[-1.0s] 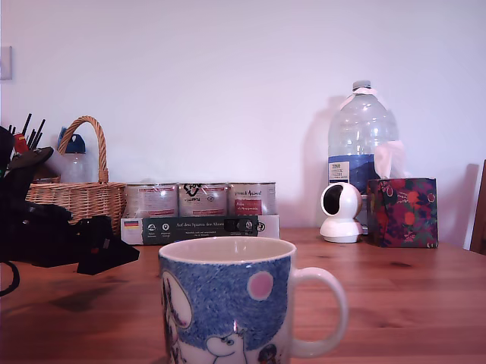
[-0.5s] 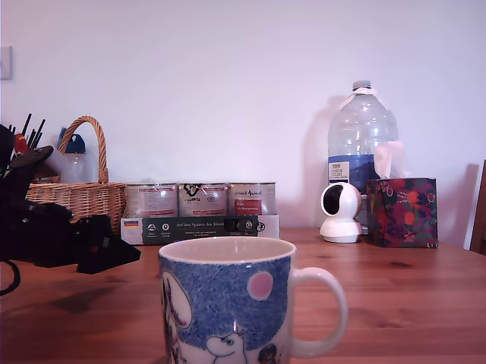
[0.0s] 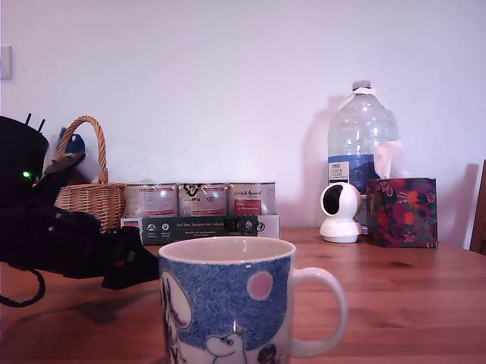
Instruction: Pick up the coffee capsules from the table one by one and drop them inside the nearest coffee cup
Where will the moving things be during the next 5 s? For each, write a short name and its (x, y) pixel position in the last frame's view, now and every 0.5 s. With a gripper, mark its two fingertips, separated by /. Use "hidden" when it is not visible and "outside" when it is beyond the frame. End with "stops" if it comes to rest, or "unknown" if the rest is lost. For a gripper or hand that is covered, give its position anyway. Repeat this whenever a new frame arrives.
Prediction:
blue cup-shaped coffee capsule: hidden hidden hidden hidden hidden hidden (181, 215) (156, 207) (138, 184) (134, 161) (147, 173)
gripper: (141, 268)/(166, 270) (149, 273)/(175, 275) (177, 253)/(205, 255) (175, 263)/(203, 265) (183, 265)/(194, 266) (184, 262)/(195, 263) (186, 232)/(196, 231) (154, 229)/(163, 228) (129, 200)/(139, 195) (131, 179)/(139, 171) (144, 191)/(152, 182)

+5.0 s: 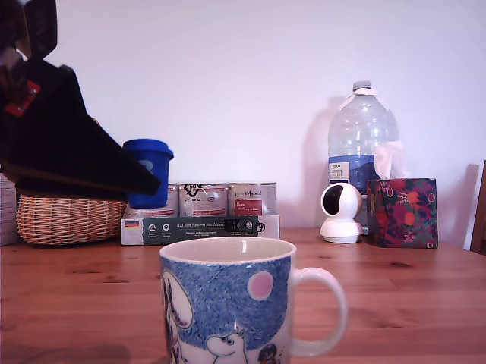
blue cup-shaped coffee capsule: (147, 173) (169, 168) (217, 163) (242, 191) hidden hidden hidden hidden hidden hidden hidden
gripper: (144, 191)/(152, 182) (165, 187)/(172, 178) (207, 161)/(218, 149) (235, 206)/(249, 202) (213, 246)/(226, 249) (216, 245)/(229, 248) (208, 240)/(242, 247) (203, 185)/(241, 184) (200, 116)/(216, 112) (128, 153)/(128, 153) (20, 169)/(20, 169)

